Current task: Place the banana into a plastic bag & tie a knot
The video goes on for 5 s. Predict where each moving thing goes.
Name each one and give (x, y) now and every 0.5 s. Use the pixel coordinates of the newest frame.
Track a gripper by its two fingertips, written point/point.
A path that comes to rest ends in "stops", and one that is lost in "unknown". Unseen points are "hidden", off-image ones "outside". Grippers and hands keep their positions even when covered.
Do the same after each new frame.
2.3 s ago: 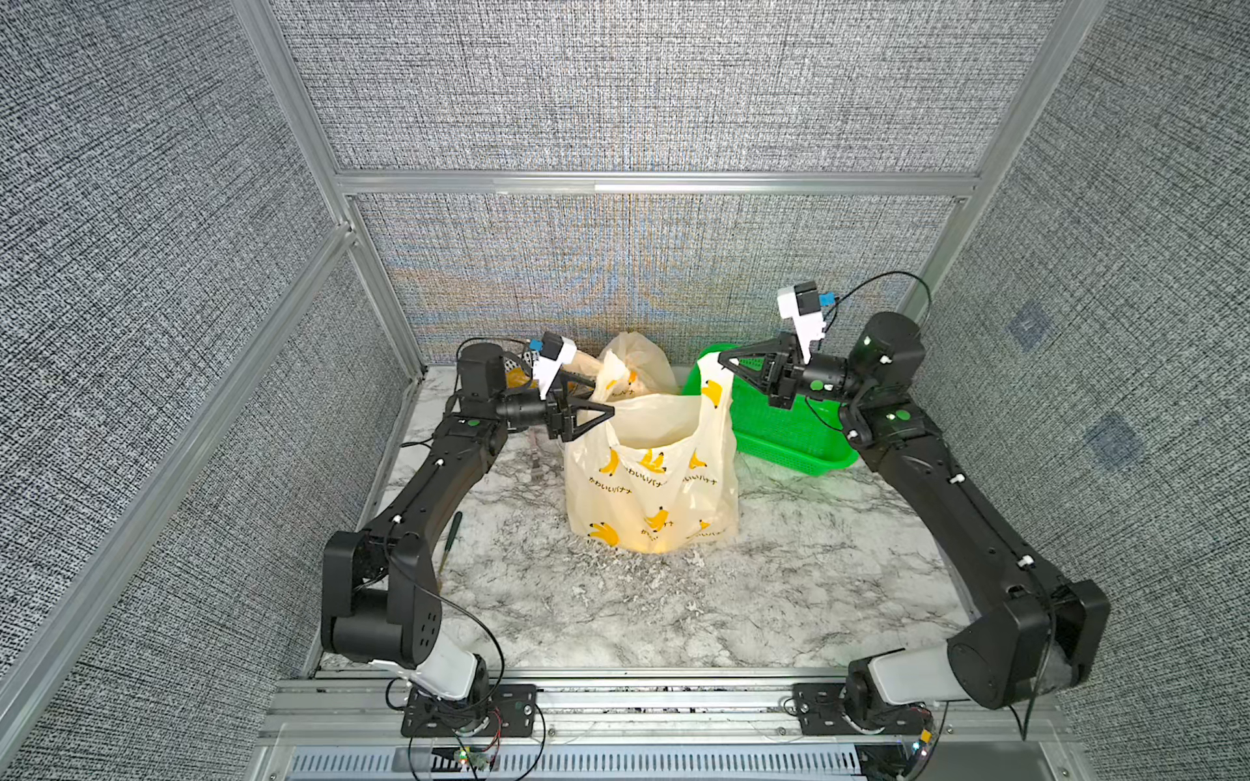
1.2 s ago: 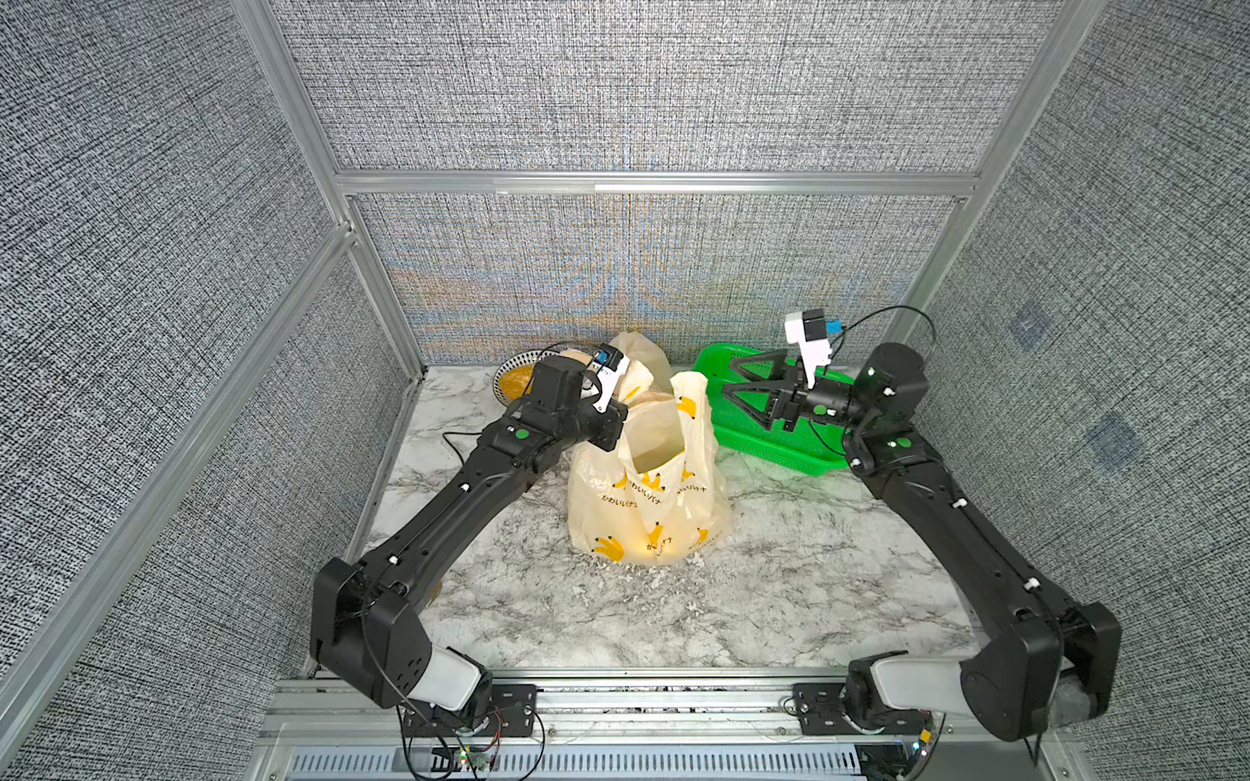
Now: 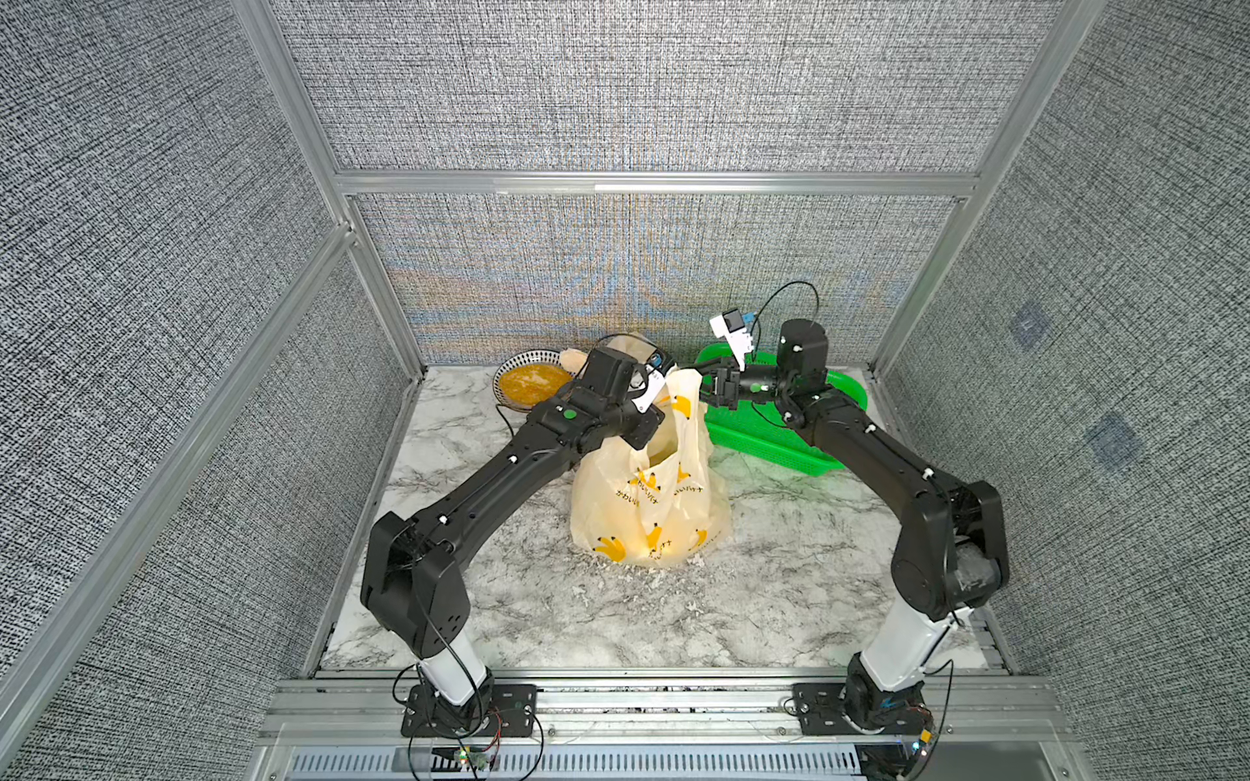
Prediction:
robot's left gripper: (655, 410)/(655, 411) (627, 414)/(662, 446) (661, 386)/(690, 419) (655, 398)/(656, 398) (651, 390)/(652, 390) (651, 388)/(651, 389) (623, 402)/(655, 431) (657, 408)/(664, 418) (652, 423)/(653, 424) (652, 419)/(652, 420) (605, 409)/(645, 440)
robot's right gripper: (674, 381)/(677, 375) (674, 383)/(674, 383) (673, 384)/(673, 384) (679, 398)/(679, 398) (672, 416)/(672, 413) (663, 420)/(662, 411) (662, 412)/(662, 411) (658, 416)/(658, 416) (661, 427)/(661, 415) (647, 431)/(645, 420) (650, 423)/(650, 423)

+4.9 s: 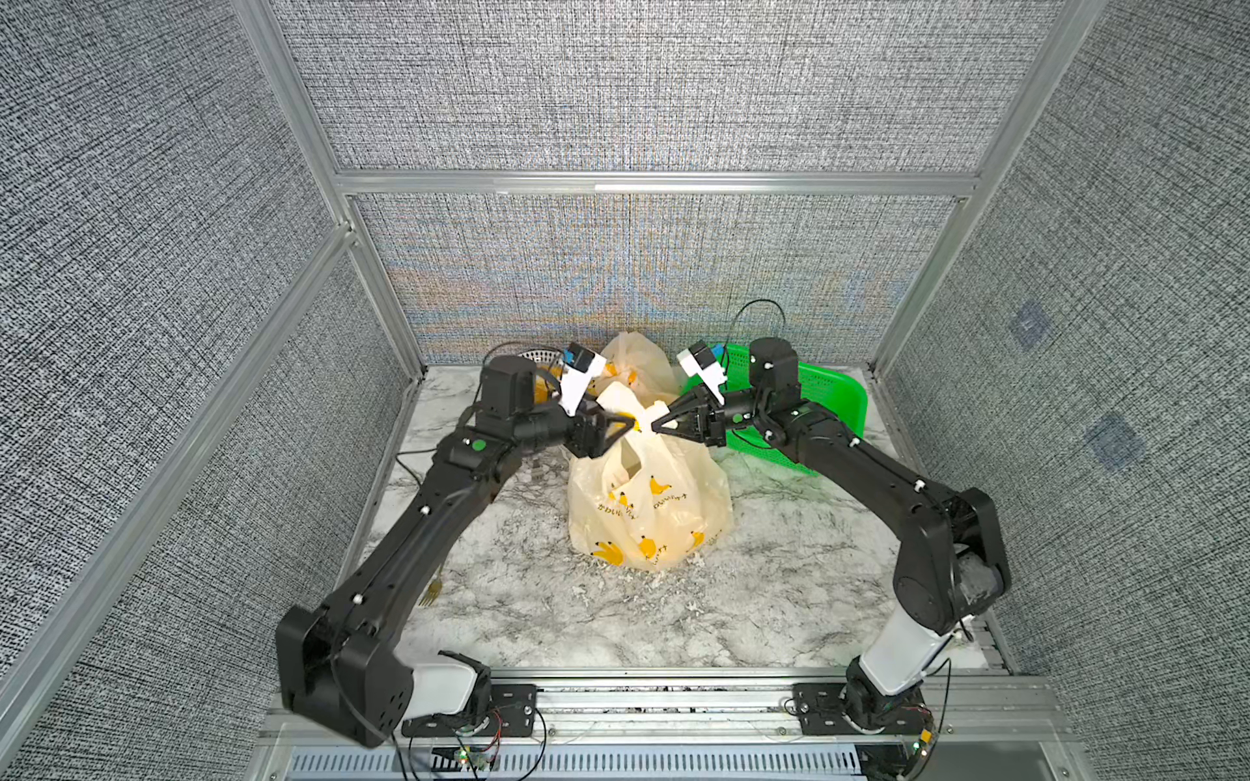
robot's left gripper: (611, 406)/(636, 425) (565, 400)/(617, 427) (613, 399)/(626, 407) (626, 400)/(627, 401) (623, 392)/(623, 392) (575, 402)/(625, 434) (594, 401)/(629, 448) (624, 403)/(644, 453) (627, 426)/(631, 437) (633, 454)/(633, 455) (640, 476)/(640, 477)
robot's right gripper: (651, 429)/(650, 425) (646, 435)/(646, 435) (644, 436)/(644, 436) (643, 443)/(641, 434) (639, 441)/(638, 438) (643, 432)/(643, 432) (642, 436)/(642, 436) (647, 447)/(647, 447) (645, 451)/(645, 451) (646, 458)/(646, 458) (658, 472)/(653, 459)

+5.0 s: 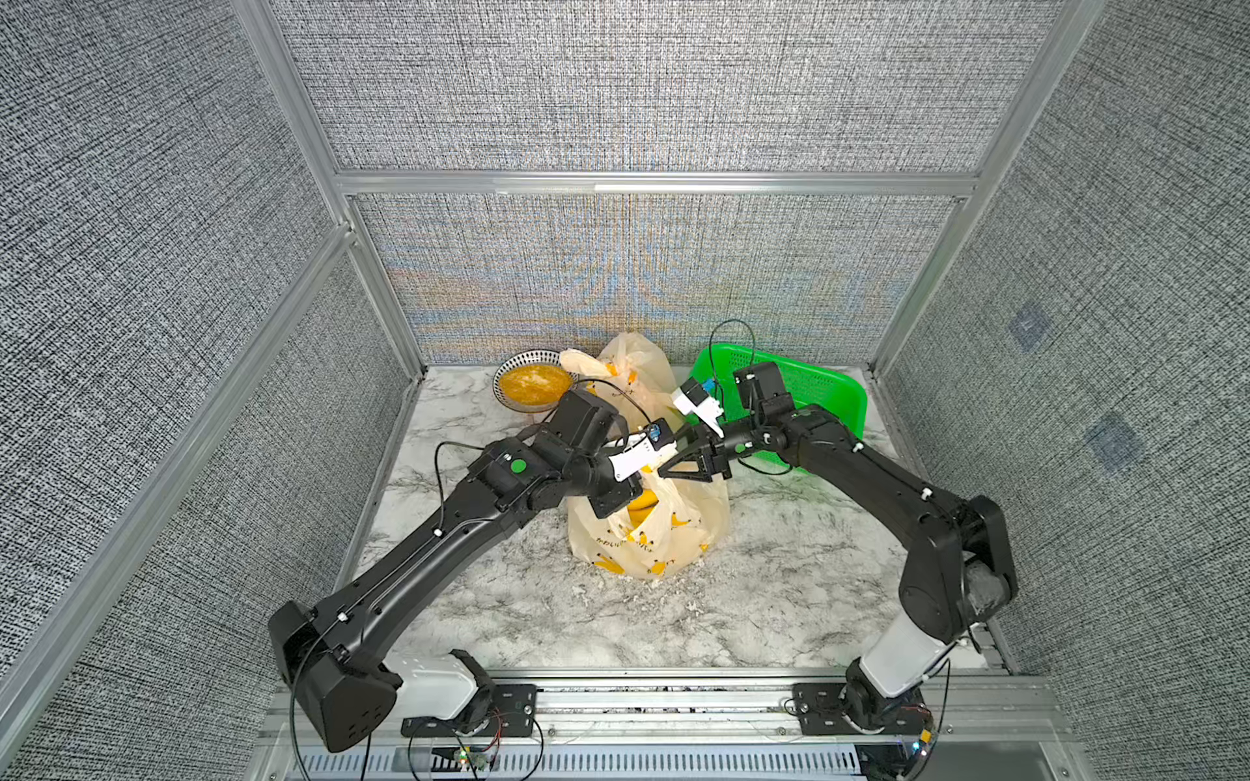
robot's left gripper: (640, 476)/(640, 477) (642, 474)/(643, 475) (645, 475)/(645, 475) (644, 476)/(644, 477) (644, 478)/(645, 479) (646, 486)/(646, 486) (647, 488)/(647, 488) (625, 465)/(643, 492) (597, 484)/(618, 499) (620, 491)/(639, 495) (607, 472)/(620, 471)
robot's right gripper: (658, 472)/(653, 459) (665, 481)/(653, 447) (666, 473)/(657, 428) (647, 485)/(636, 448) (644, 486)/(637, 465) (658, 494)/(645, 449) (650, 495)/(641, 472) (643, 496)/(643, 495) (631, 480)/(631, 480) (632, 469)/(632, 469) (634, 493)/(634, 493)

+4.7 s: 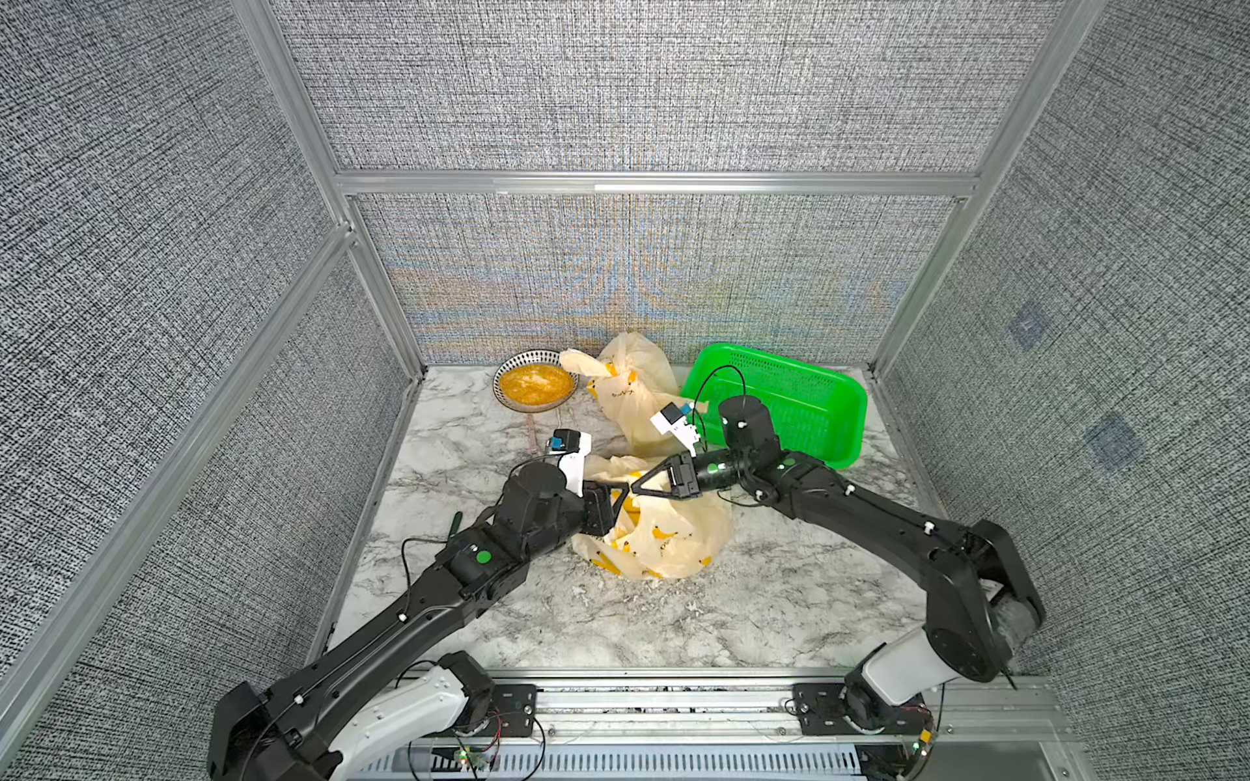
robot's left gripper: (608, 485)/(627, 487) (607, 470)/(617, 471) (629, 515)/(630, 515) (630, 500)/(631, 500) stops

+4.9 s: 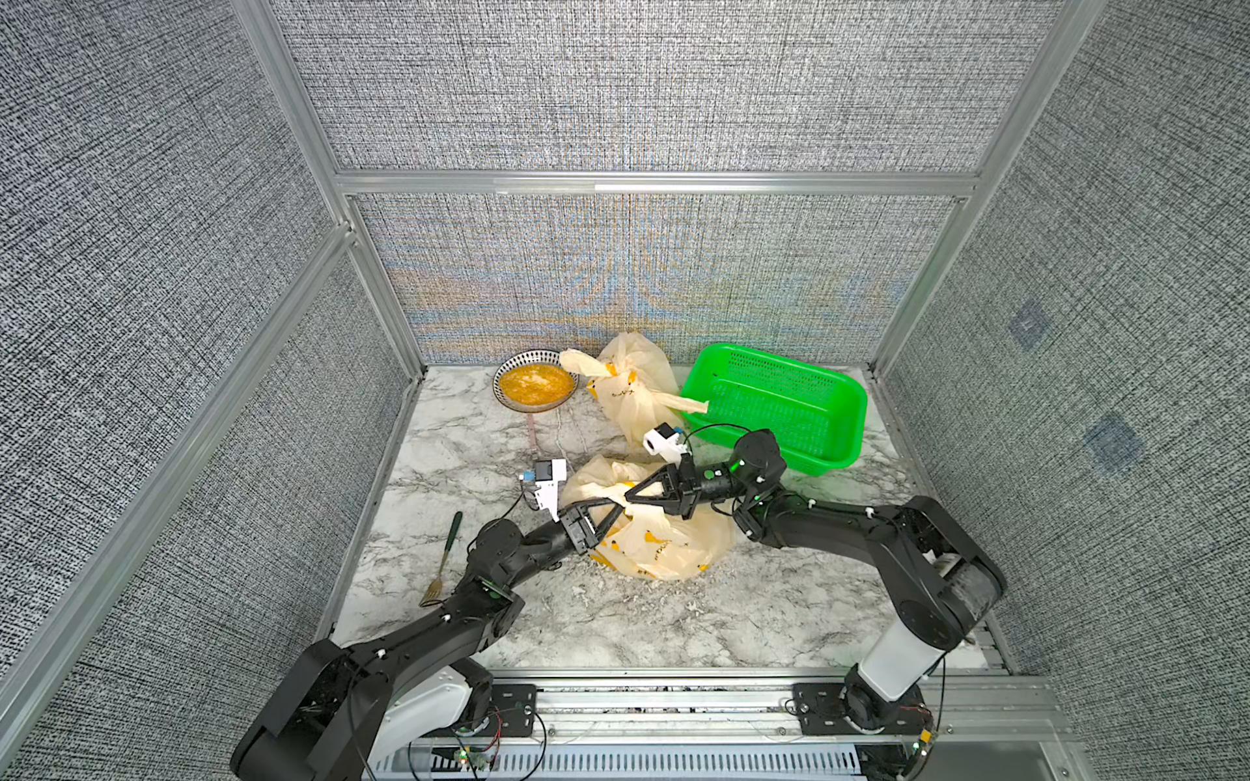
robot's left gripper: (623, 501)/(626, 501) (623, 501)/(627, 502) (625, 503)/(625, 503) (625, 505)/(625, 505) (633, 502)/(633, 502) (636, 501)/(637, 501) (637, 499)/(637, 500) (634, 503)/(635, 503) (625, 517)/(625, 517) (614, 532)/(614, 532) (609, 531)/(610, 531)
robot's right gripper: (626, 498)/(626, 498) (626, 497)/(626, 498) (625, 497)/(625, 498) (630, 483)/(628, 494) (654, 472)/(653, 481) (669, 480)/(669, 487) (672, 492)/(672, 495) (676, 478)/(676, 478) (673, 480)/(673, 480) (685, 473)/(685, 473) (720, 459)/(720, 459)

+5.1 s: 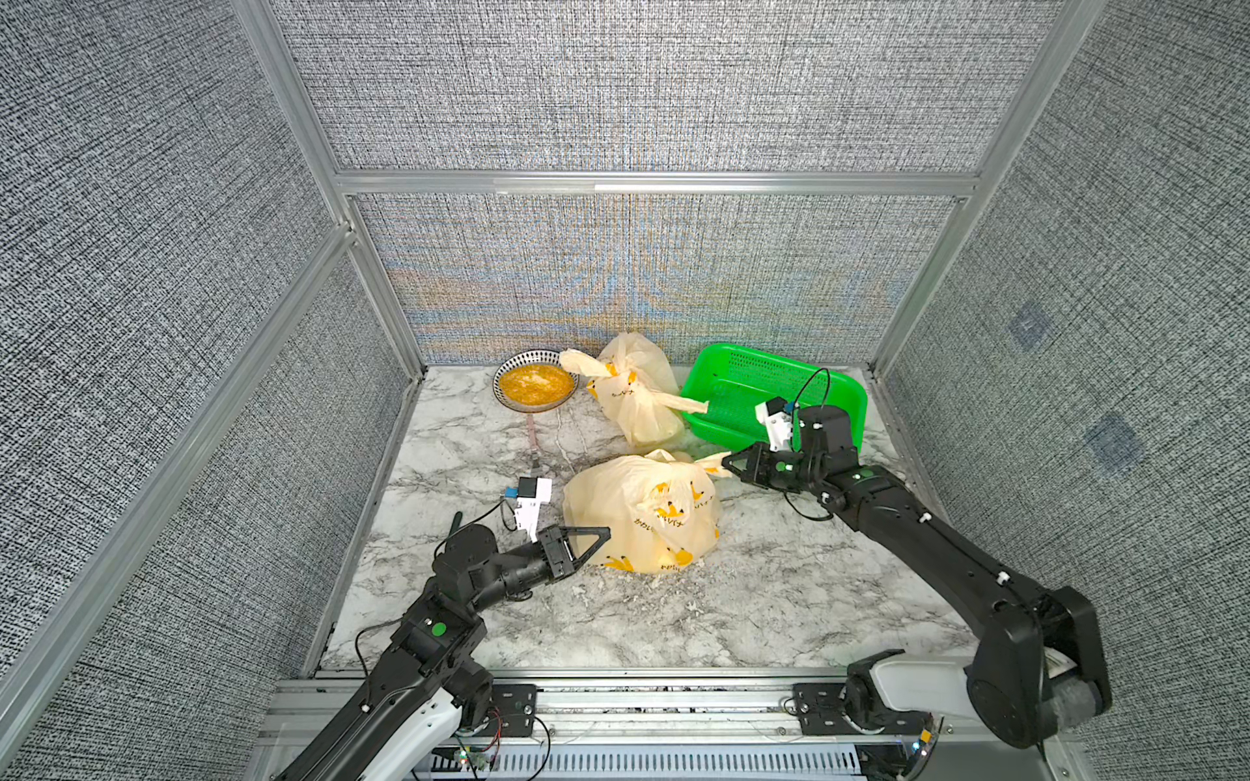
banana-print plastic bag: (643, 514) (643, 516) (644, 517) (644, 517) (645, 517) (650, 512) (665, 490) (677, 472) (668, 508) stops
robot's left gripper: (609, 532)/(609, 532) (628, 531)/(652, 522) (637, 530)/(674, 547) (618, 513)/(651, 533) (639, 516)/(648, 521) (626, 503)/(626, 504) (601, 484)/(601, 484) (573, 429)/(574, 429) (533, 471)/(572, 472) (443, 455)/(509, 447) (441, 500)/(494, 488)
robot's right gripper: (722, 462)/(722, 462) (711, 469)/(711, 469) (707, 470)/(707, 470) (707, 472)/(707, 472) (707, 472)/(707, 472) (719, 461)/(719, 461) (748, 440)/(748, 440) (784, 396)/(784, 396) (770, 443)/(796, 453) (813, 418)/(862, 423) (811, 492)/(861, 498)

